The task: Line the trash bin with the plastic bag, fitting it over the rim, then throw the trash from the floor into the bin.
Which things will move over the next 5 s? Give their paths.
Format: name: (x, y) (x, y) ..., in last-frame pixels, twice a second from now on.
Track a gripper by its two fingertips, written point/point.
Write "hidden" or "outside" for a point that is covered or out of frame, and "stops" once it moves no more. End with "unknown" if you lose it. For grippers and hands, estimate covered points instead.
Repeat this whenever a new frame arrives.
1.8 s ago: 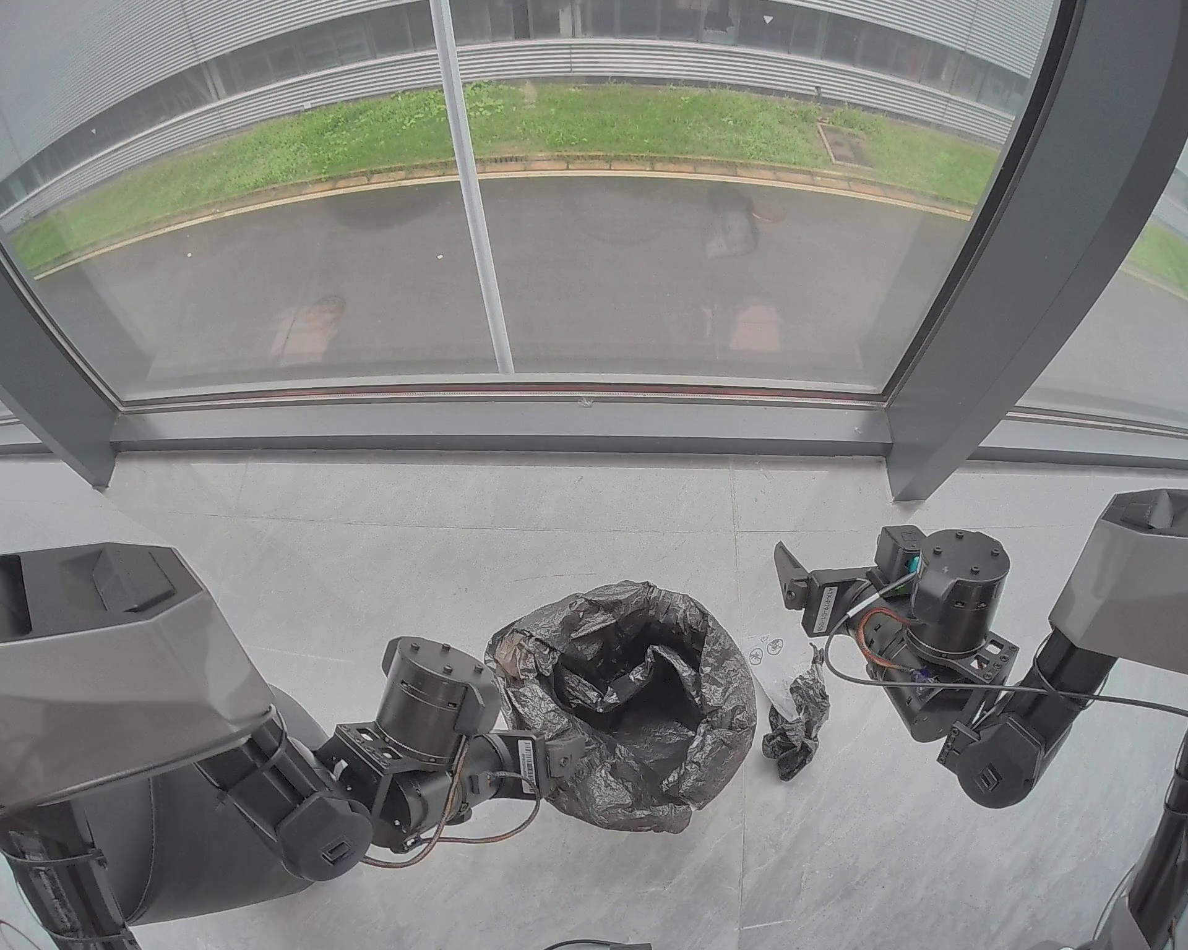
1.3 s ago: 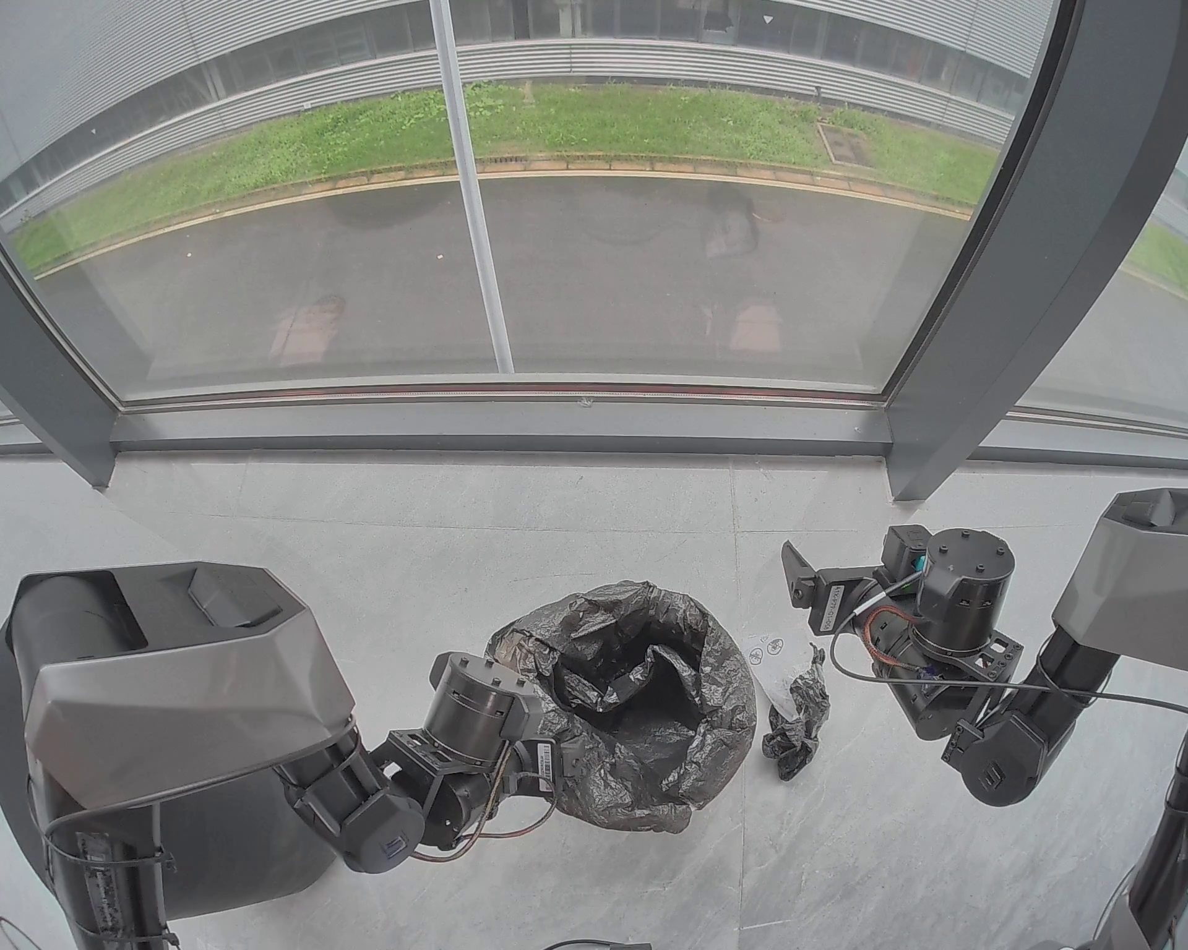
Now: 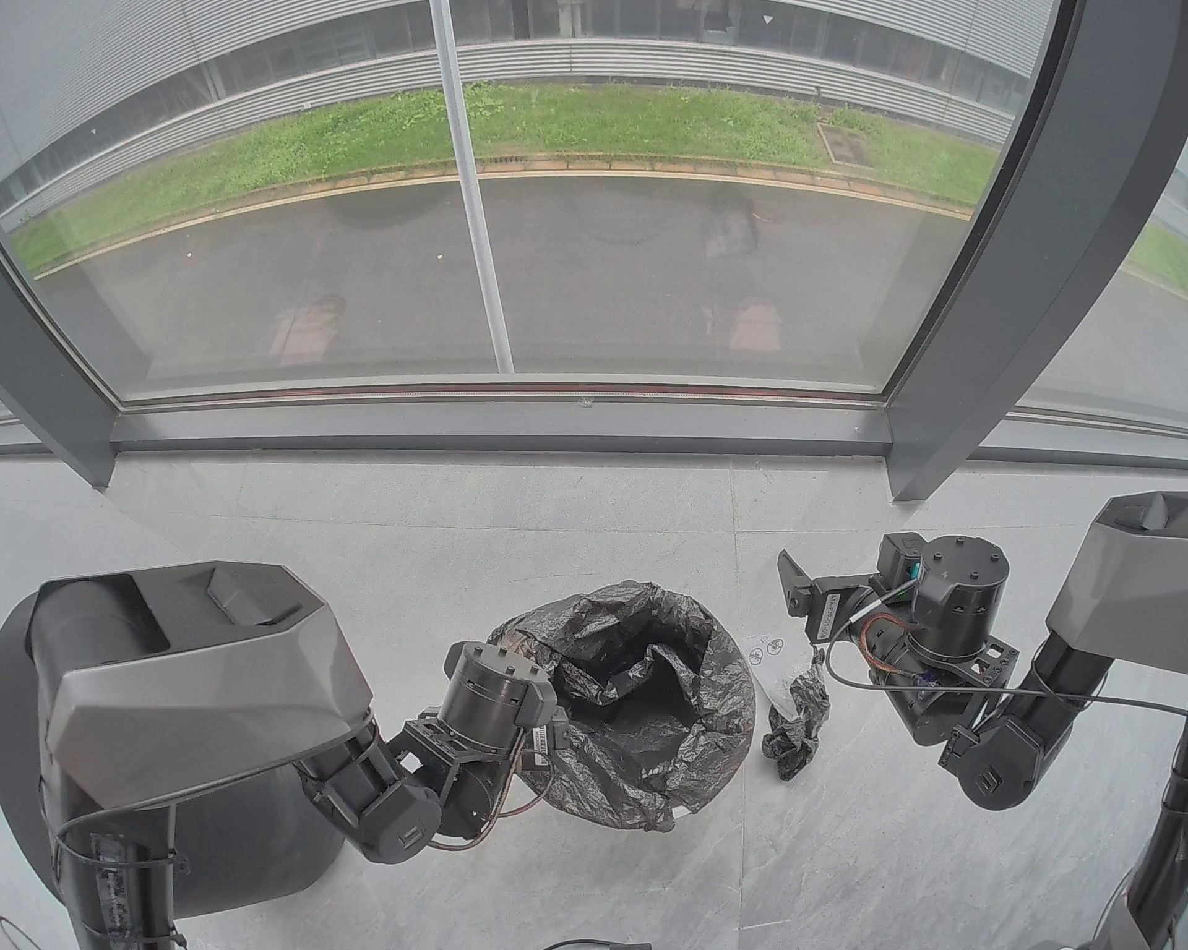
robot's left gripper: (461, 712)/(557, 715) (482, 690)/(593, 696) (376, 610)/(505, 617) (98, 589)/(189, 565) outside/(45, 675) outside/(71, 809) (33, 807)/(117, 837) (50, 811)/(133, 847) (44, 810)/(124, 841) stops
robot's right gripper: (787, 556)/(880, 550) (782, 569)/(875, 562) (782, 566)/(874, 559) (783, 562)/(876, 556) (786, 555)/(879, 549) (786, 554)/(879, 549) (784, 558)/(878, 552) (785, 552)/(877, 541) (792, 528)/(882, 514) (757, 462)/(847, 455) (737, 447)/(825, 441)

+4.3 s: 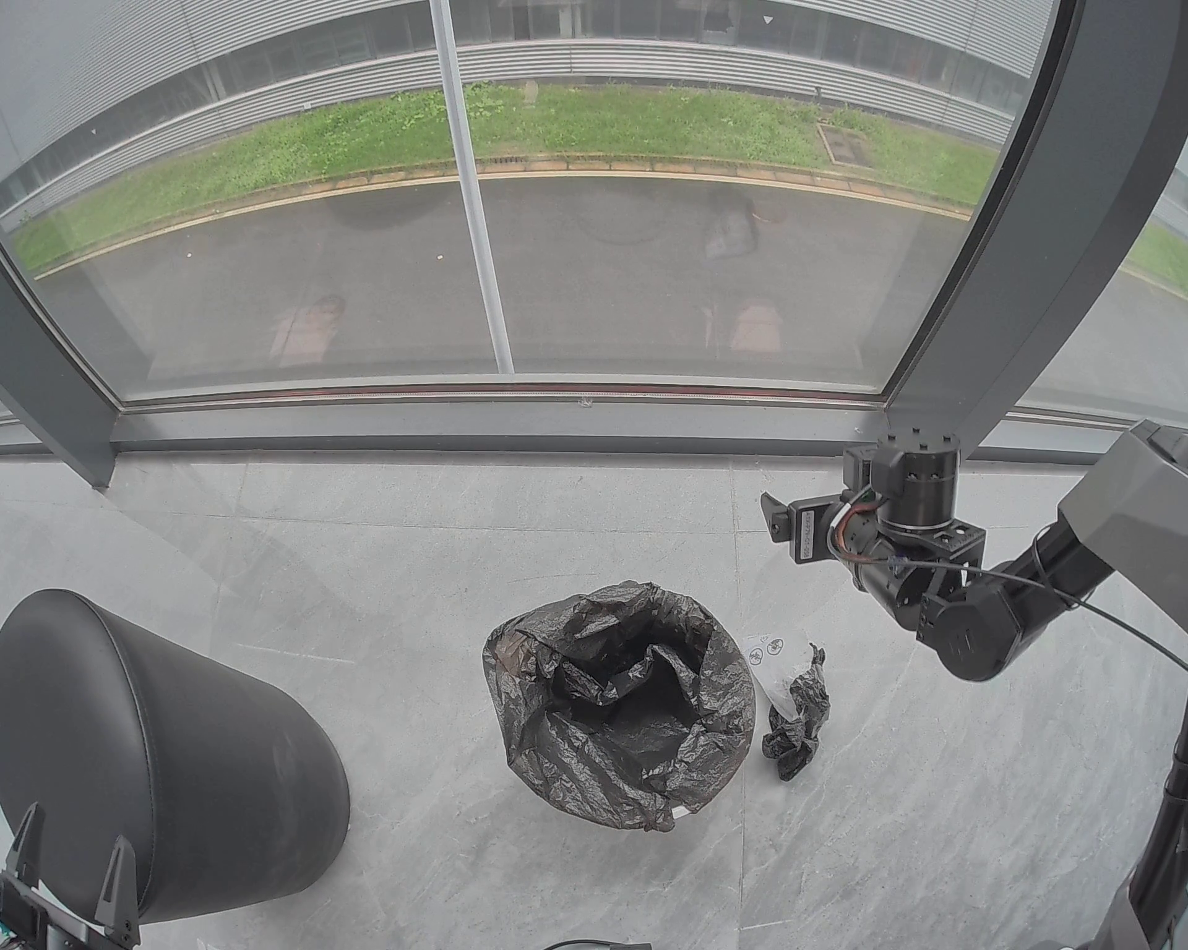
robot's right gripper: (769, 498)/(859, 486) (742, 432)/(831, 428) (731, 450)/(817, 442) (727, 446)/(810, 436) (727, 453)/(808, 442) (726, 492)/(804, 478) (750, 541)/(826, 522) (760, 569)/(835, 549) (758, 592)/(831, 571) (755, 602)/(827, 582) (760, 614)/(830, 592)

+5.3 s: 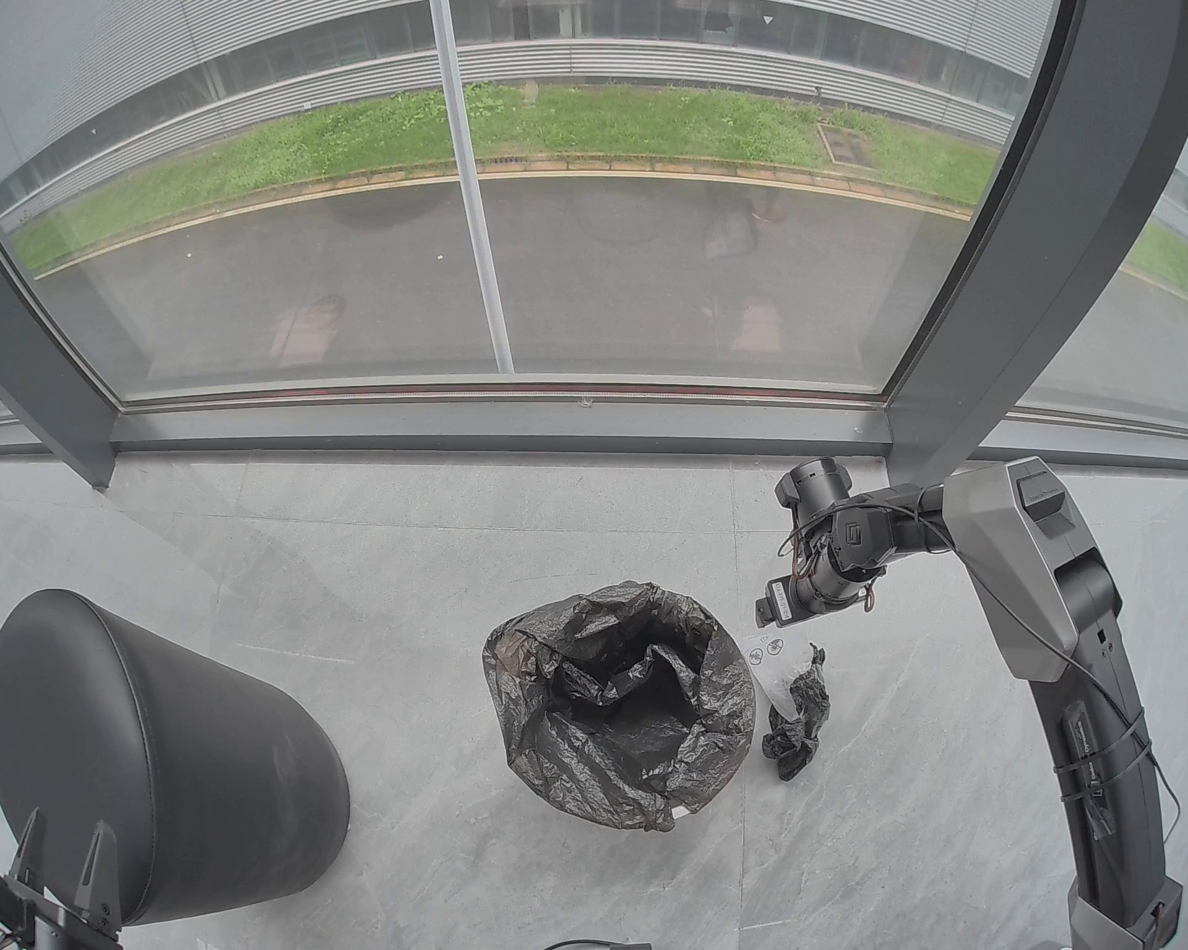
robot's right gripper: (763, 622)/(833, 601) (764, 629)/(833, 608) (763, 637)/(832, 616) (767, 644)/(835, 623) (771, 647)/(839, 626) (771, 658)/(838, 637) (771, 665)/(838, 643) (782, 672)/(829, 656) (804, 668)/(807, 667) (809, 647)/(813, 645) (819, 618)/(823, 617)

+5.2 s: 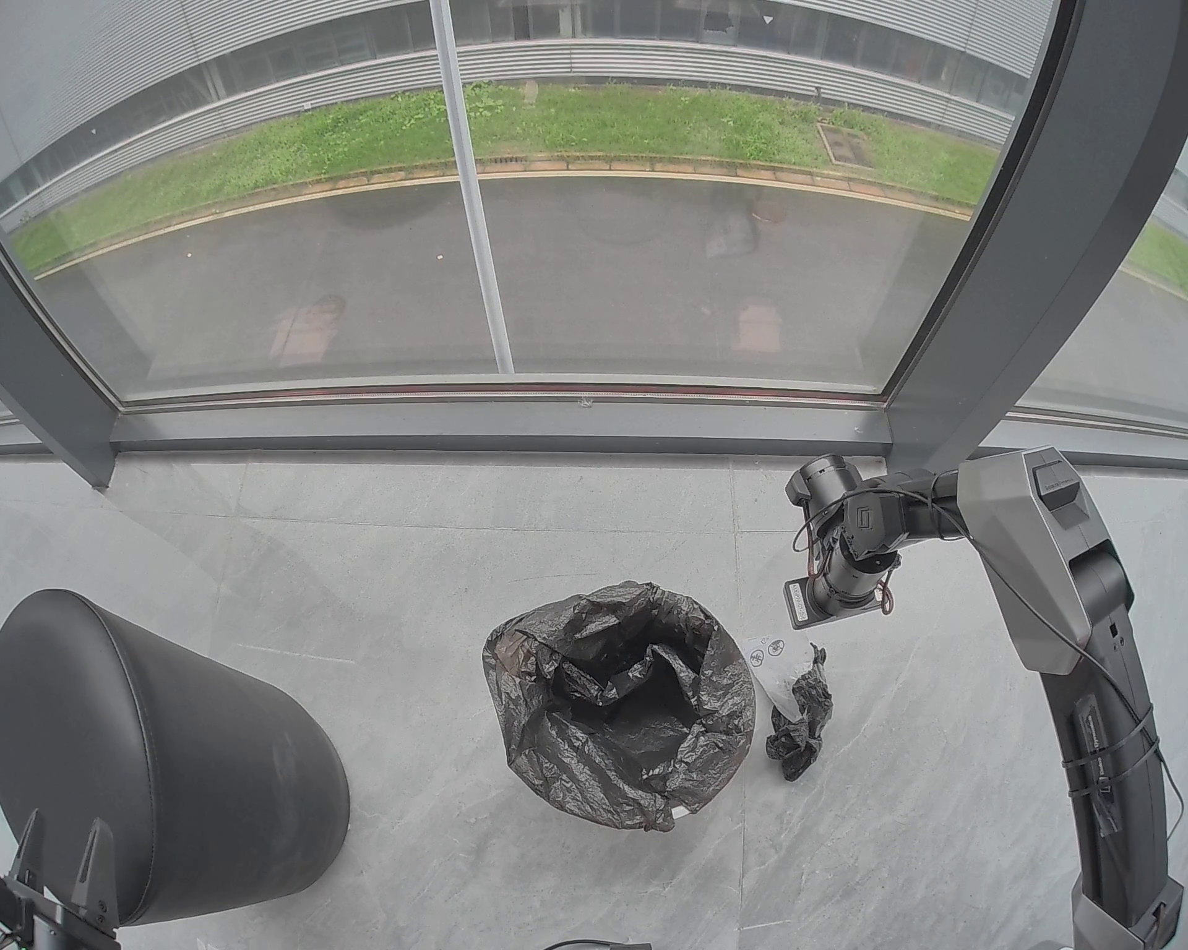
crumpled black plastic scrap: (800, 720) (800, 720) (800, 720) (800, 720) (800, 720) (800, 727) (816, 735) (831, 743) (839, 716) (820, 638) (759, 594)
small translucent printed bag: (781, 675) (781, 675) (781, 675) (781, 675) (781, 675) (780, 681) (792, 688) (804, 695) (808, 664) (784, 572) (707, 510)
robot's right gripper: (809, 623)/(829, 618) (770, 657)/(842, 636) (768, 683)/(838, 660) (775, 707)/(844, 683) (779, 715)/(848, 694) (811, 715)/(818, 713) (820, 728)/(824, 727) (855, 760)/(859, 759) (847, 700)/(850, 699) (846, 610)/(850, 609) (777, 553)/(781, 551)

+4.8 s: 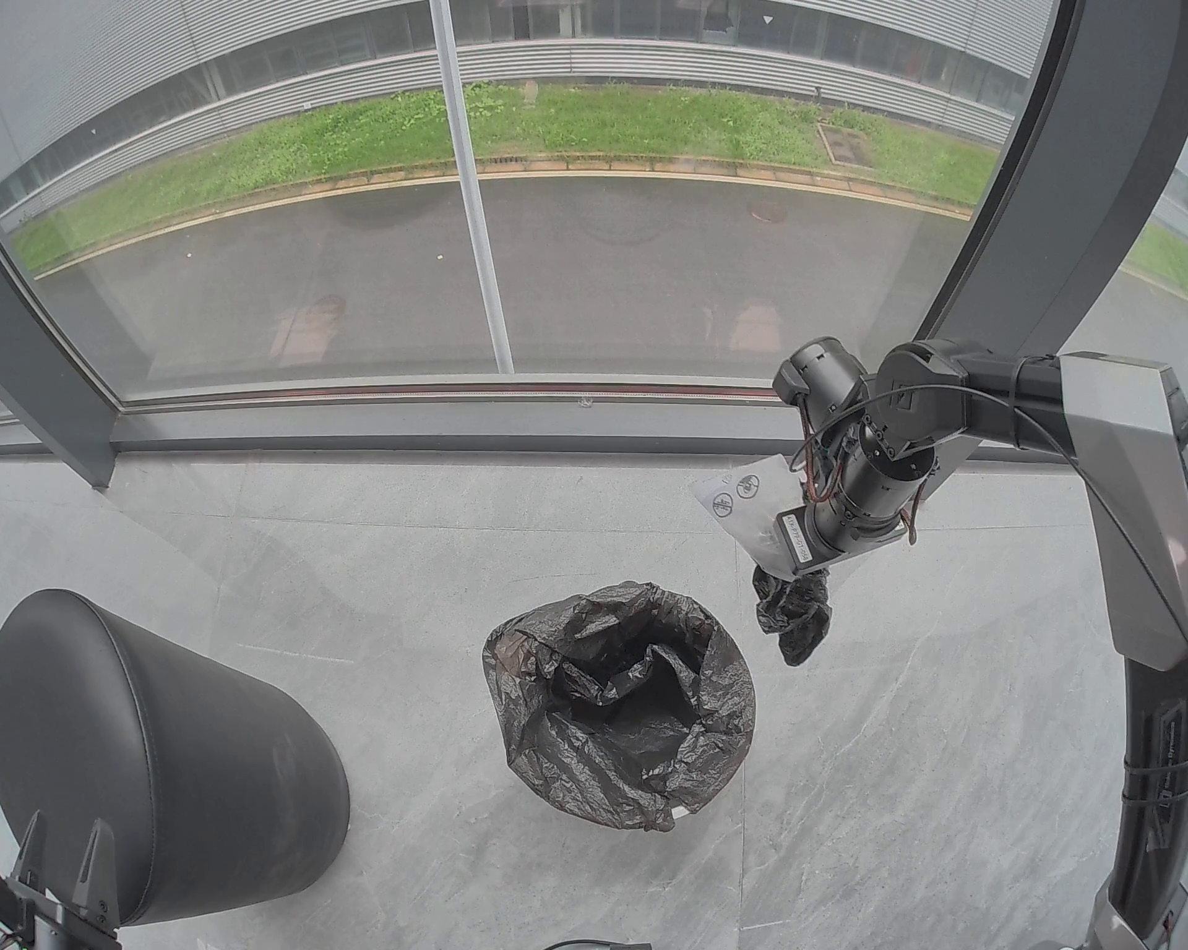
crumpled black plastic scrap: (796, 592) (704, 597) (651, 637) (624, 670) (650, 730) (647, 746) (644, 746) stops
small translucent printed bag: (755, 514) (635, 505) (557, 544) (523, 580) (624, 675) (644, 699) stops
robot's left gripper: (49, 817)/(107, 826) (47, 817)/(104, 823) (56, 812)/(137, 849) stops
robot's right gripper: (812, 567)/(816, 565) (718, 562)/(723, 559) (643, 605)/(649, 601) (632, 630)/(637, 626) (596, 674)/(663, 620) (566, 684)/(667, 612) (597, 685)/(632, 658) (591, 658)/(596, 654) (591, 665)/(595, 661) (626, 659)/(630, 656) (637, 678)/(640, 675)

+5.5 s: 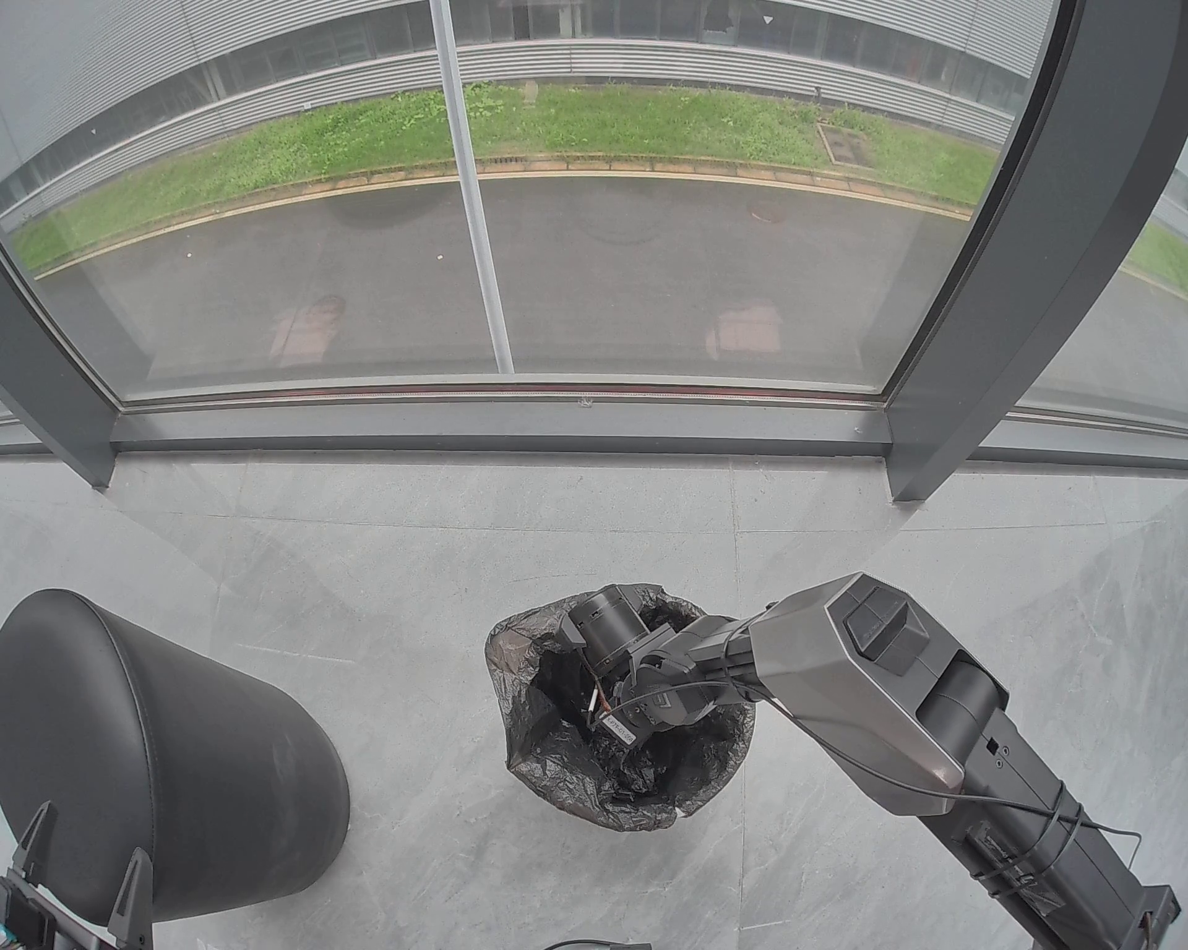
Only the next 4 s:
robot's right gripper: (644, 695)/(647, 693) (626, 647)/(629, 644) (612, 572)/(616, 567) (780, 468)/(784, 462) (1090, 400)/(1092, 395) outside outside stops

